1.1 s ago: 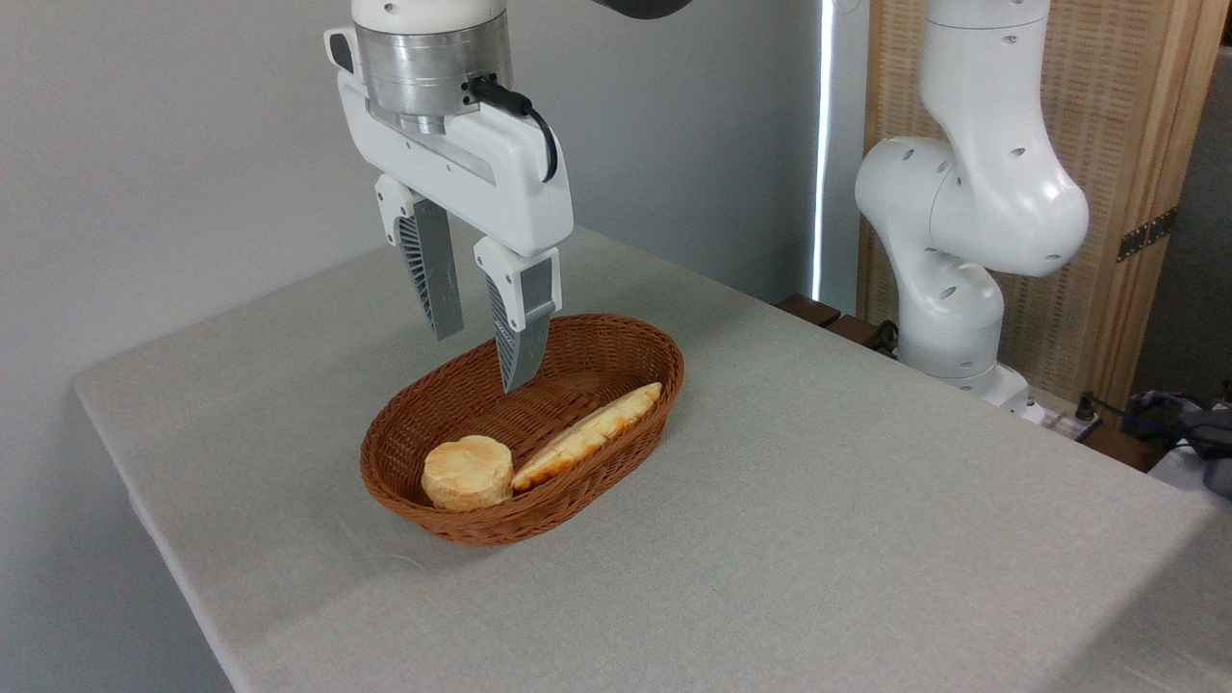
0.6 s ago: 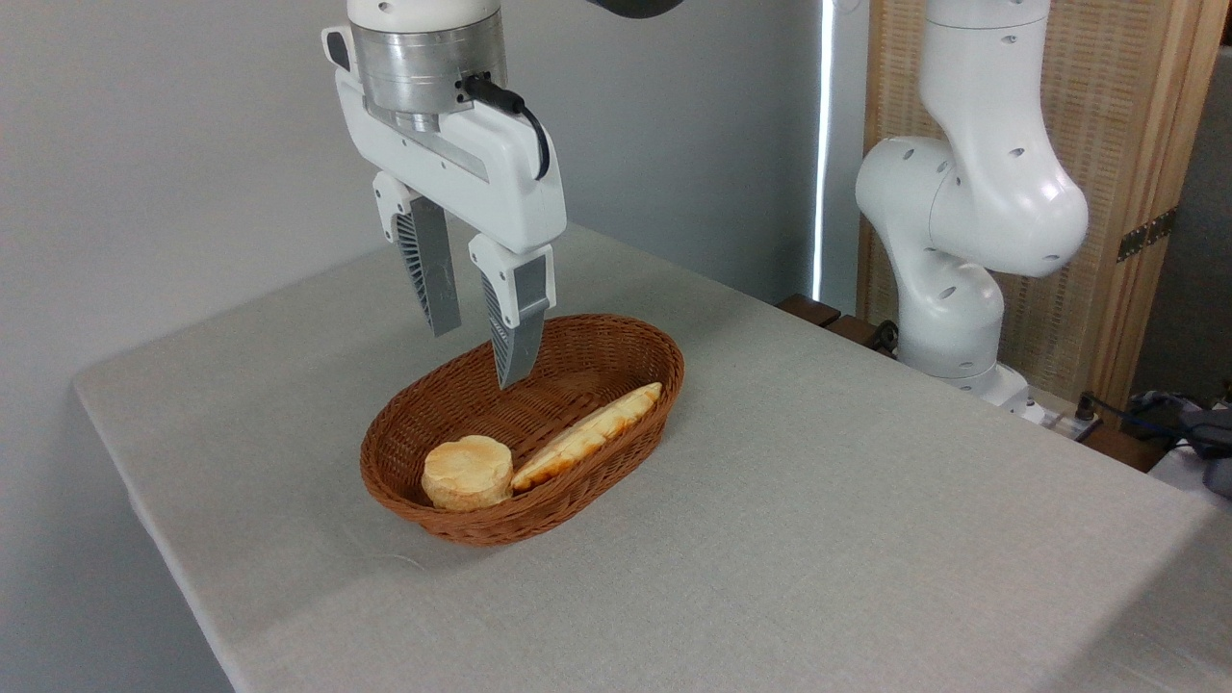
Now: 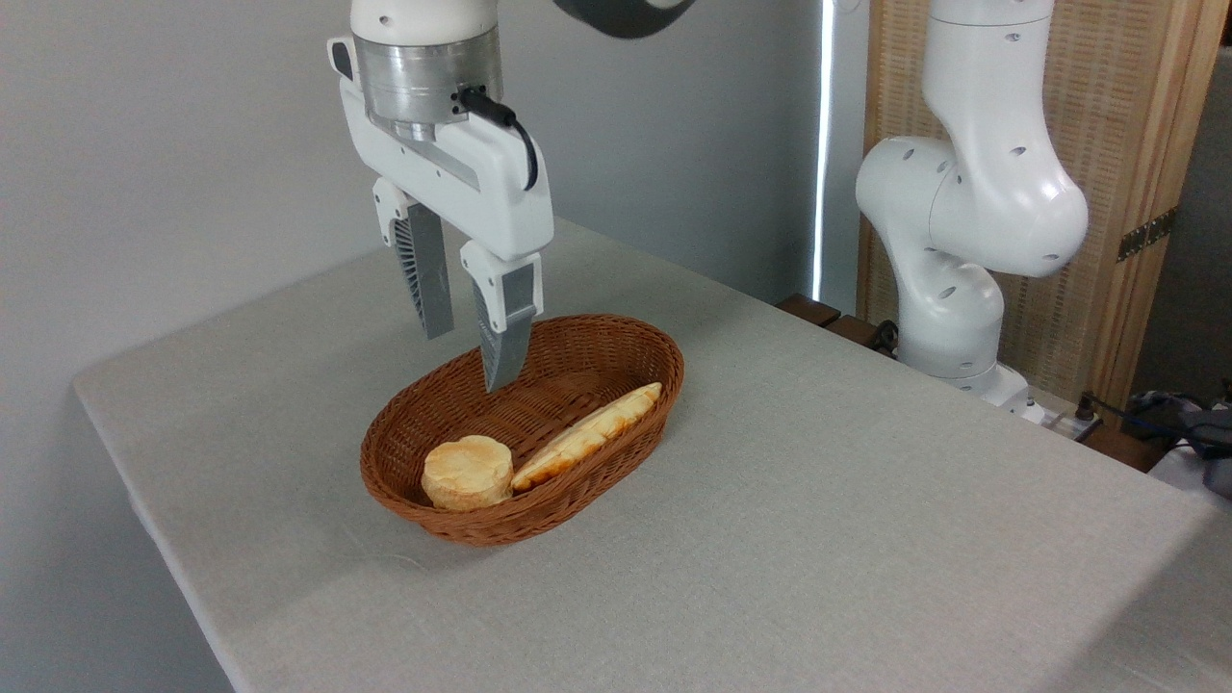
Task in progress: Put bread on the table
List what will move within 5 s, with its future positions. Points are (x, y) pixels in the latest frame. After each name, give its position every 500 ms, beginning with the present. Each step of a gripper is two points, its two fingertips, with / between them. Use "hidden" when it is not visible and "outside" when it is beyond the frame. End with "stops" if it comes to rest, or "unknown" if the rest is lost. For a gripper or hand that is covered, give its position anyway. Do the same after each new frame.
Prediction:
round golden bread bun: (468, 475) (468, 475) (468, 475) (468, 475) (468, 475) (468, 475) (460, 466) (502, 456) (583, 448) (608, 488) (619, 540)
robot gripper: (437, 335)/(497, 389) (435, 382)/(478, 435) (445, 434)/(477, 484) (444, 453)/(474, 499) (449, 454)/(475, 499) (455, 464)/(473, 493) (452, 458)/(465, 476) (499, 445)/(503, 465) (582, 435)/(575, 459) (597, 422)/(588, 464) (595, 407)/(587, 472)

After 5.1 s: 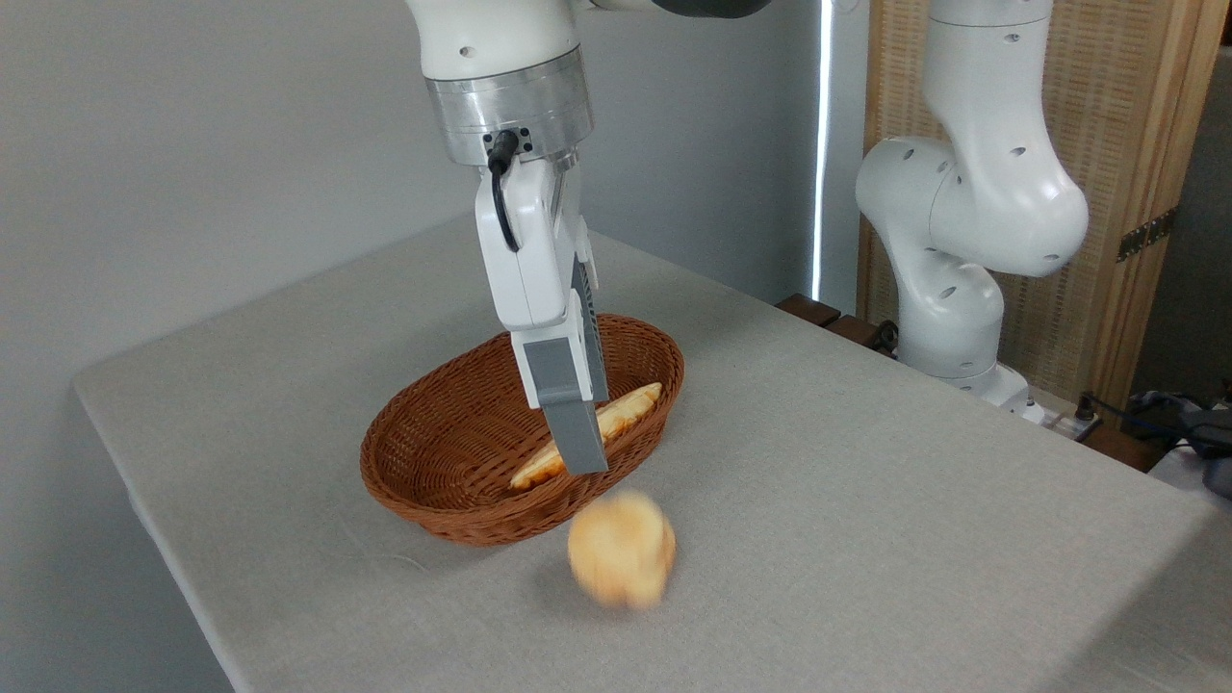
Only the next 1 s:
round golden bread bun: (622, 551) (639, 493) (626, 508)
robot gripper: (595, 404)/(587, 474) (595, 404)/(587, 474) (502, 360)/(549, 427)

